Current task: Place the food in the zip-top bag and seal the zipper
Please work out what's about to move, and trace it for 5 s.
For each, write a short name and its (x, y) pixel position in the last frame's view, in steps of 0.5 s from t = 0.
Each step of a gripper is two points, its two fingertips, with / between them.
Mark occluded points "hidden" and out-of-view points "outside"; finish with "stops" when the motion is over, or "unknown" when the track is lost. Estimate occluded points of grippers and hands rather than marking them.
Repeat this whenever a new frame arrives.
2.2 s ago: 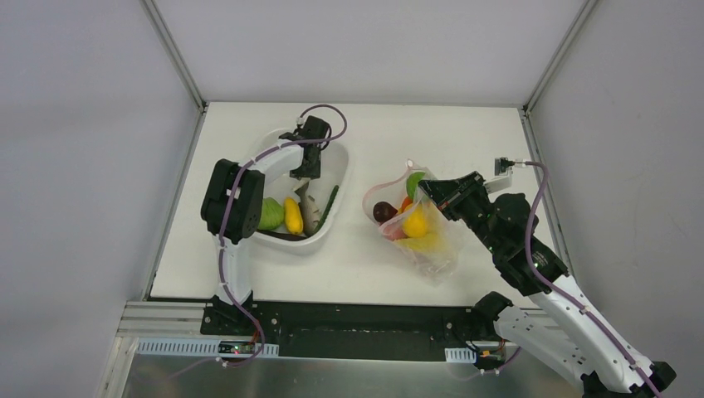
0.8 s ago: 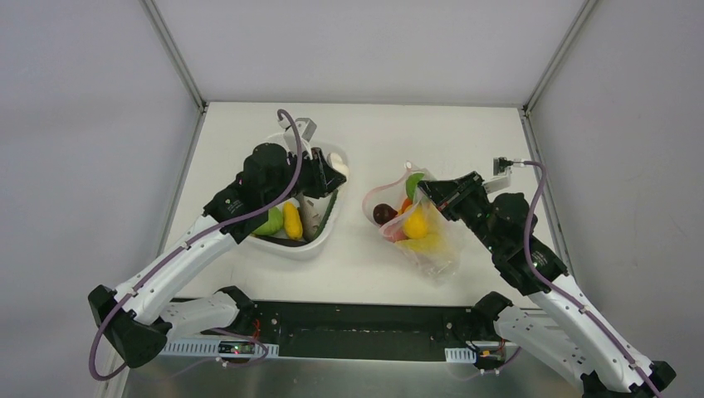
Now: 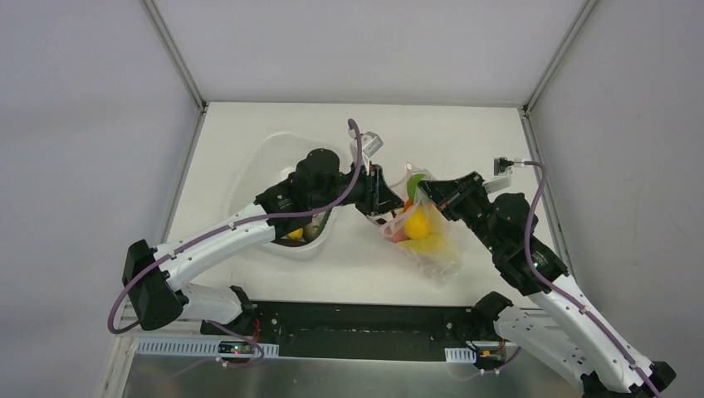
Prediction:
clear zip-top bag with pink zipper: (416, 221) (417, 222) (417, 222) (419, 223) (421, 223) (405, 214) (390, 206) (387, 217) (385, 228) (374, 221) (375, 216)
white toy mushroom: (380, 207) (380, 210) (378, 209) (384, 210) (388, 208) (386, 193) (386, 193) (384, 210) (377, 227) (365, 221) (365, 215)
round green toy fruit: (419, 186) (419, 186) (419, 186) (420, 187) (420, 187) (420, 180) (412, 179) (411, 207) (406, 238) (386, 243) (386, 236)
yellow toy lemon: (417, 224) (417, 224) (417, 224) (420, 225) (422, 225) (418, 217) (402, 211) (392, 228) (379, 247) (360, 243) (361, 239)
orange toy fruit: (410, 207) (410, 207) (410, 207) (413, 208) (413, 209) (407, 201) hidden hidden (398, 220) stops
dark purple toy plum: (385, 212) (386, 212) (386, 212) (389, 215) (388, 217) (384, 203) (381, 187) (385, 199) (389, 215) stops
pink toy peach: (396, 231) (396, 231) (396, 231) (399, 233) (401, 234) (389, 223) (376, 208) (370, 212) (367, 217) (364, 208) (367, 205)
yellow toy starfruit: (422, 242) (422, 242) (422, 242) (426, 244) (427, 244) (406, 240) (382, 226) (378, 215) (381, 208) hidden hidden
robot's left gripper: (401, 198)/(404, 200) (361, 192)/(377, 197) (358, 210)/(371, 211) (374, 218)/(385, 220) (385, 223)/(385, 223) (373, 198)/(373, 198) (374, 194)/(374, 194) (367, 199)/(367, 199) (363, 200)/(363, 200) (359, 179)/(359, 179) (361, 172)/(361, 172)
robot's right gripper: (421, 181)/(421, 182) (421, 181)/(422, 182) (421, 181)/(422, 182) (421, 181)/(422, 182) (421, 181)/(422, 182) (421, 180)/(421, 181) (419, 184)/(420, 185) (427, 171)/(438, 169) (460, 137)/(476, 142) (436, 185)/(447, 177) (414, 233)/(420, 207)

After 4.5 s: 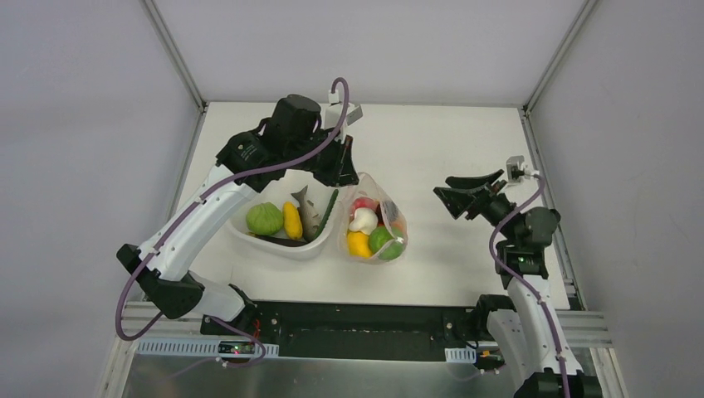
clear zip-top bag with pink zipper: (373, 221) (375, 216) (373, 213) (371, 211) (371, 207) (372, 203) (373, 201) (373, 203) (371, 205) (373, 203) (374, 210)
white toy mushroom: (364, 221) (365, 214) (364, 213) (363, 211) (362, 206) (360, 201) (358, 200) (358, 205) stops
round green toy fruit: (385, 243) (386, 235) (383, 236) (380, 235) (377, 228) (378, 217) (381, 210) stops
yellow toy lemon: (359, 243) (361, 239) (358, 238) (355, 234) (355, 230) (358, 226) (364, 224) (369, 227) (374, 230) stops
orange toy fruit: (396, 229) (398, 223) (396, 223) (394, 220) (394, 214) (395, 207) (394, 205) (392, 200) (388, 195) (388, 192) (391, 207)
dark purple toy plum: (386, 212) (389, 209) (389, 209) (388, 207) (386, 201) (383, 192) (379, 187) (377, 187) (372, 188) (373, 185) (372, 190)
pink toy peach: (364, 208) (367, 205) (367, 203) (366, 201) (364, 197) (361, 192) (358, 191) (356, 195) (353, 199) (355, 197) hidden
robot's left gripper: (360, 179)/(360, 179) (361, 171)/(361, 171) (364, 169)/(364, 169) (365, 167)/(365, 167) (365, 165)/(365, 165) (357, 165)/(357, 165) (327, 177)/(348, 190) (315, 191)/(328, 220) (336, 190)/(342, 215) (347, 208)/(347, 208) (331, 207)/(331, 207)
robot's right gripper: (435, 186)/(446, 177) (413, 234)/(420, 208) (402, 243)/(405, 220) (392, 247)/(395, 222) (386, 228)/(388, 224) (397, 213)/(398, 213) (402, 202)/(402, 202) (399, 201)/(399, 200) (400, 198)/(400, 197) (403, 194)/(403, 194) (419, 191)/(419, 191)

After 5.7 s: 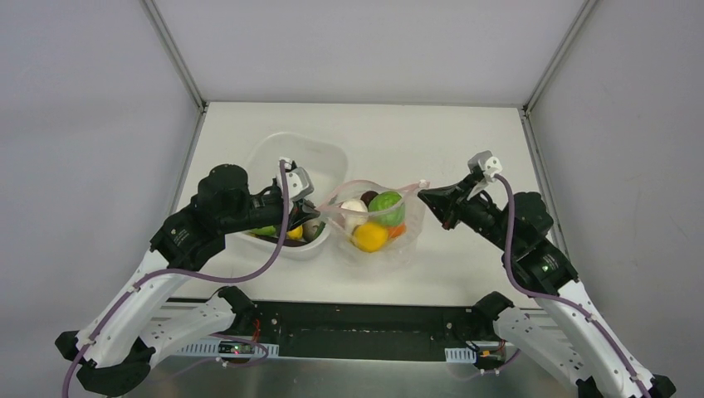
robot's left gripper: (321, 211)/(321, 211) (315, 210)/(315, 210) (310, 190)/(324, 214) (336, 153)/(349, 184) (415, 151)/(422, 181) (426, 169)/(429, 181) (429, 179)/(429, 180) (424, 184)/(424, 185) (427, 191)/(427, 192) (427, 195)/(427, 196) (418, 193)/(418, 194)
robot's right gripper: (420, 191)/(420, 191) (420, 187)/(420, 187) (420, 182)/(420, 182) (420, 181)/(420, 181) (420, 181)/(420, 181) (421, 183)/(421, 183) (422, 184)/(422, 184) (417, 192)/(417, 192) (412, 203)/(414, 199) (410, 201)/(411, 200) (412, 195)/(412, 195)

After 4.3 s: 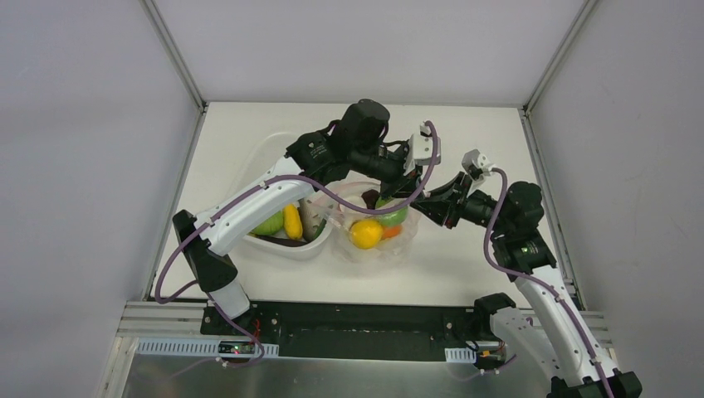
clear zip-top bag with pink zipper: (372, 221) (372, 220) (374, 221) (376, 217) (378, 224) (379, 223) (381, 225) (383, 228) (391, 228) stops
white toy mushroom: (353, 208) (353, 207) (355, 203) (353, 198) (355, 209) (357, 209) (357, 213) (356, 218) (364, 218) stops
round green toy fruit: (391, 211) (391, 209) (389, 206) (386, 205) (396, 214) (398, 215) (397, 216) (396, 217) (404, 217) (409, 218) (410, 217)
dark purple toy plum: (372, 199) (372, 197) (374, 194) hidden (374, 200) (376, 203) hidden hidden hidden (387, 210) (385, 209)
robot's left gripper: (427, 195)/(427, 196) (425, 194)/(425, 195) (415, 191)/(415, 192) (412, 184)/(412, 185) (414, 197)/(414, 198) (414, 197)/(414, 198) (396, 197)/(396, 198) (389, 199)/(389, 200) (399, 199)/(399, 200) (397, 198)/(397, 199) (375, 198)/(375, 199)

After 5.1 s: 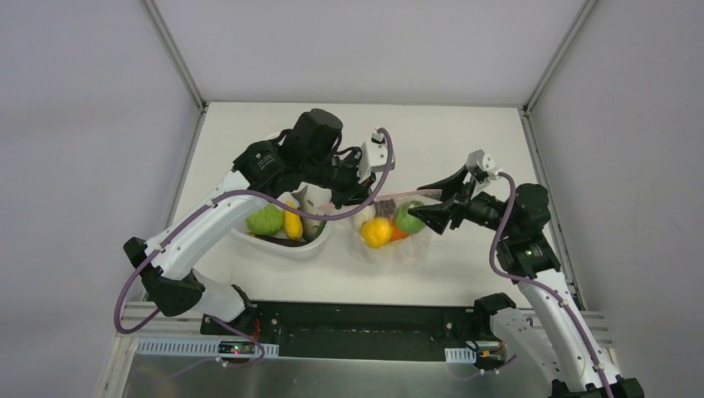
clear zip-top bag with pink zipper: (391, 228) (390, 231) (393, 233) (396, 233) (398, 231) (406, 218) (421, 172) (412, 206) (401, 243) (407, 235) (412, 226)
white toy mushroom: (365, 217) (368, 218) (374, 219) (377, 217) (379, 212) (387, 193) (405, 146) hidden hidden hidden hidden
round green toy fruit: (410, 217) (416, 224) (424, 227) (427, 225) (430, 222) (434, 210) (443, 172) (429, 221) (416, 273) (421, 264) (427, 254)
yellow toy lemon: (376, 232) (379, 235) (385, 238) (389, 236) (392, 231) (396, 213) (407, 167) (400, 216) (392, 267) (397, 258) (403, 249)
orange toy fruit: (396, 230) (398, 233) (405, 236) (409, 234) (412, 230) (413, 216) (422, 175) (420, 209) (416, 247) hidden hidden
dark purple toy plum: (385, 209) (389, 212) (395, 216) (398, 214) (401, 209) (409, 193) (425, 150) (412, 204) (398, 259) hidden hidden
pink toy peach: hidden hidden hidden hidden hidden hidden hidden hidden (380, 239) (385, 230) (390, 222)
yellow toy starfruit: hidden hidden hidden hidden hidden hidden (416, 186) (412, 204) (407, 225) (412, 218) (417, 210)
robot's left gripper: (376, 199)/(376, 200) (390, 206)/(390, 207) (393, 205)/(393, 206) (375, 203)/(375, 204) (356, 201)/(356, 202) (342, 191)/(347, 209) (319, 169)/(341, 202) (303, 156)/(335, 178) (301, 159)/(333, 178) (304, 171)/(335, 187) (284, 177)/(318, 187)
robot's right gripper: (409, 208)/(417, 189) (404, 210)/(408, 188) (406, 203)/(407, 201) (412, 198)/(412, 198) (416, 192)/(416, 192) (420, 187)/(420, 187) (430, 135)/(430, 135) (408, 206)/(416, 191) (401, 221)/(406, 204) (369, 294)/(377, 282) (371, 258)/(394, 247)

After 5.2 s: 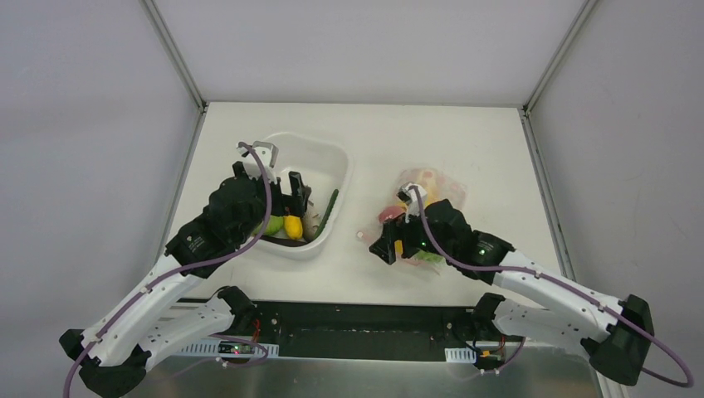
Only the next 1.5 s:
robot's left gripper: (274, 179)/(309, 187) (284, 183)/(318, 193) (239, 186)/(275, 181) (222, 193)/(257, 180)
robot's right gripper: (370, 248)/(391, 234) (387, 229)/(412, 221) (433, 183)/(467, 189) (441, 183)/(470, 194)

